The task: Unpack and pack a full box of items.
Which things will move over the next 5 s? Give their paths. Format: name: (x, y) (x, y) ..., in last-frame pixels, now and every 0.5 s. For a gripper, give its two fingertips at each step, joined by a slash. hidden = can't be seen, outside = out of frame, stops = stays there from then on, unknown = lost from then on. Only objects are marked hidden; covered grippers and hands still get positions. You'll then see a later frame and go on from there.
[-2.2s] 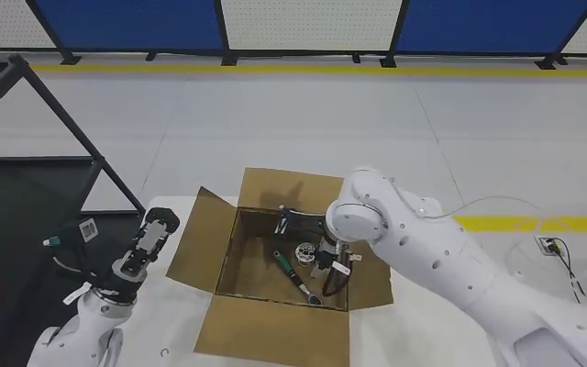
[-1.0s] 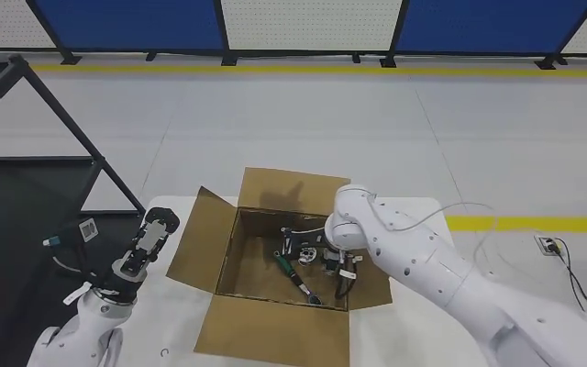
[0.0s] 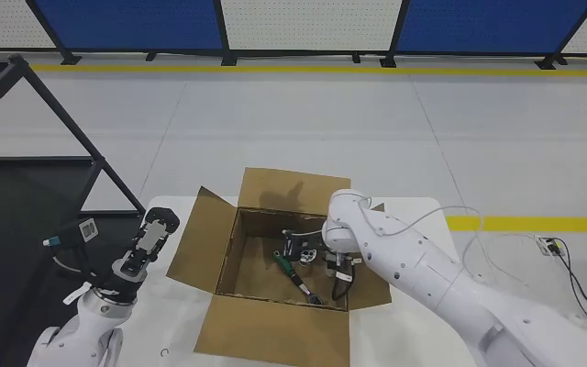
small white bottle: (329, 267) (324, 268) (318, 270) (318, 270) (317, 271) (316, 270) (310, 265) (322, 265) (324, 253) (363, 257) (428, 273)
robot's right gripper: (329, 262)/(330, 253) (318, 265)/(318, 256) (309, 272)/(309, 257) (313, 274)/(314, 247) (320, 274)/(321, 253) (319, 268)/(319, 257) (312, 261)/(312, 249) (329, 263)/(330, 248) (320, 263)/(321, 248) (380, 232)/(387, 217) (458, 270)/(469, 260)

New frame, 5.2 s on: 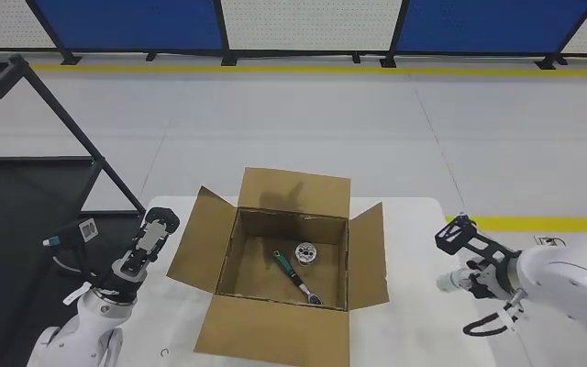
small white bottle: (454, 280) (441, 285) (439, 282) (437, 282) (437, 282) (437, 282) (437, 282) (437, 282) (437, 282) hidden hidden
robot's left gripper: (168, 211)/(159, 225) (168, 211)/(159, 225) (168, 211)/(159, 225) (168, 211)/(159, 225) (168, 211)/(159, 225) (168, 211)/(159, 225) (168, 211)/(159, 225) (168, 211)/(159, 225) (154, 213)/(144, 224) (144, 215)/(131, 225) (144, 215)/(131, 225)
robot's right gripper: (463, 283)/(473, 274) (450, 287)/(457, 283) (447, 280)/(454, 277) (442, 279)/(450, 277) (428, 279)/(466, 269) (415, 247)/(472, 218) (356, 248)/(400, 192) (347, 246)/(391, 193) (309, 272)/(335, 212) (282, 278)/(310, 231) (278, 276)/(308, 233)

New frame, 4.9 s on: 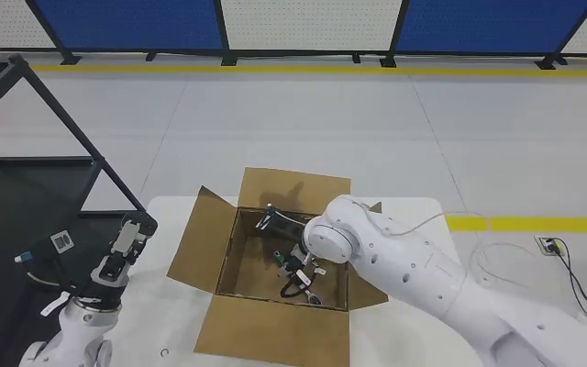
silver metal cylinder: (305, 253) (305, 253) (305, 253) (305, 253) (301, 247) (290, 239) (294, 244) (305, 243) (345, 246) (433, 267) (422, 276)
robot's right gripper: (278, 276)/(308, 233) (287, 273)/(321, 238) (289, 270)/(325, 240) (294, 263)/(319, 242) (293, 253)/(308, 241) (281, 245)/(295, 231) (290, 253)/(304, 235) (289, 260)/(304, 241) (350, 236)/(367, 217) (427, 273)/(446, 260) (410, 292)/(426, 284)

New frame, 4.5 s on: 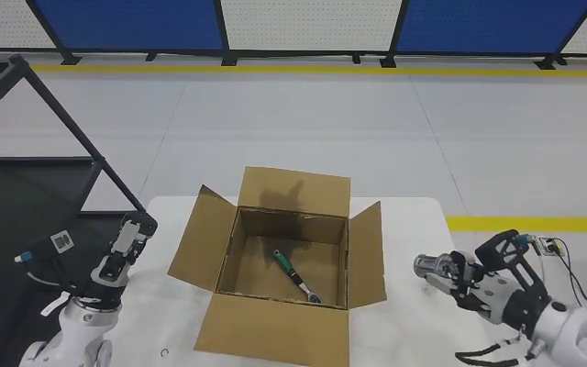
silver metal cylinder: (433, 267) (422, 276) (411, 285) (405, 290) (405, 289) (406, 288) (407, 289) (407, 290) (407, 290) (407, 290) hidden
robot's right gripper: (427, 273)/(446, 260) (410, 292)/(426, 284) (402, 293)/(418, 286) (399, 292)/(417, 285) (399, 293)/(417, 286) (397, 291)/(418, 283) (395, 291)/(423, 280) (404, 262)/(452, 245) (366, 238)/(421, 197) (292, 239)/(336, 191) (273, 261)/(310, 212)

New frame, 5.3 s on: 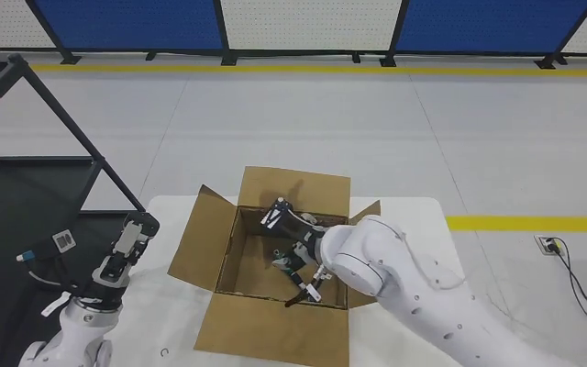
green-handled ratchet wrench: (296, 277) (296, 277) (296, 277) (296, 277) (296, 277) (296, 277) (292, 269) (285, 257) (283, 249) (286, 244) (295, 238)
robot's left gripper: (146, 215)/(133, 226) (124, 214)/(99, 225) (114, 212)/(85, 221) (112, 210)/(82, 218) (112, 209)/(83, 217) (111, 210)/(82, 217) (108, 211)/(79, 220) (123, 213)/(98, 224) (137, 219)/(115, 235) (126, 216)/(104, 232) (130, 217)/(109, 233)
robot's right gripper: (274, 267)/(310, 219) (275, 280)/(310, 239) (276, 286)/(308, 253) (287, 283)/(302, 269) (290, 286)/(305, 273) (290, 288)/(305, 275) (298, 282)/(300, 280) (286, 262)/(288, 261) (274, 245)/(276, 243) (287, 251)/(289, 249) (292, 252)/(293, 250)

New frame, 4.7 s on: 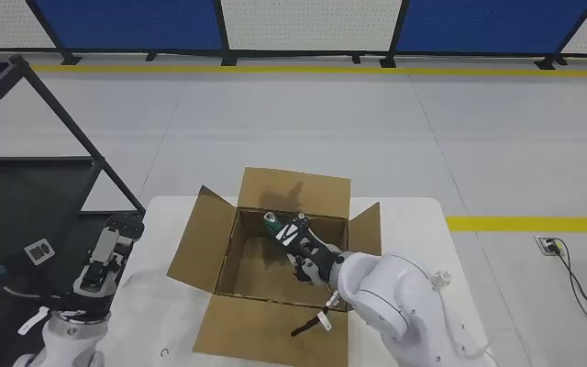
green-handled ratchet wrench: (288, 243) (299, 235) (349, 227) (433, 241) (470, 289) (466, 308) (455, 316) (448, 317) (440, 318) (447, 317) (445, 317)
robot's left gripper: (130, 217)/(109, 233) (133, 217)/(113, 233) (141, 218)/(122, 233) stops
robot's right gripper: (292, 252)/(293, 250) (287, 250)/(288, 248) (344, 232)/(346, 230) (429, 242)/(432, 241) (463, 307)/(466, 307) (460, 309)/(462, 309) (452, 324)/(454, 325) (451, 324)/(453, 326) (435, 319)/(437, 321) (442, 317)/(443, 319) (440, 317)/(442, 319)

